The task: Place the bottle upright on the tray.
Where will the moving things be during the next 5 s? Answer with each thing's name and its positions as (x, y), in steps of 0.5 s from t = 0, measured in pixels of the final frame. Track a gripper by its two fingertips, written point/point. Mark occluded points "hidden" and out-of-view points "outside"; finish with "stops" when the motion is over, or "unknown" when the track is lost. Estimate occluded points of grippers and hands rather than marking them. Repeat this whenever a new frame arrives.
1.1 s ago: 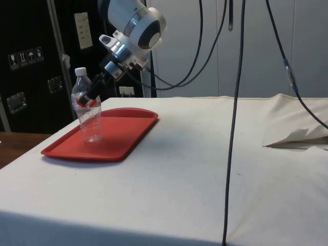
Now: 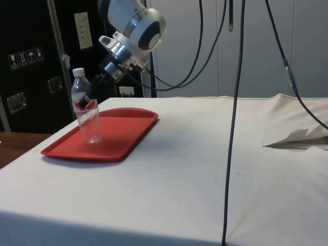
black two-finger gripper: (80, 106)/(82, 99) (83, 105)/(79, 96) (83, 105)/(79, 96) (84, 104)/(80, 95) (89, 99)/(83, 90) (94, 92)/(87, 85) (99, 84)/(91, 79) (104, 78)/(93, 73) (104, 74)/(92, 69) (103, 72)/(89, 66) (102, 69)/(87, 62)

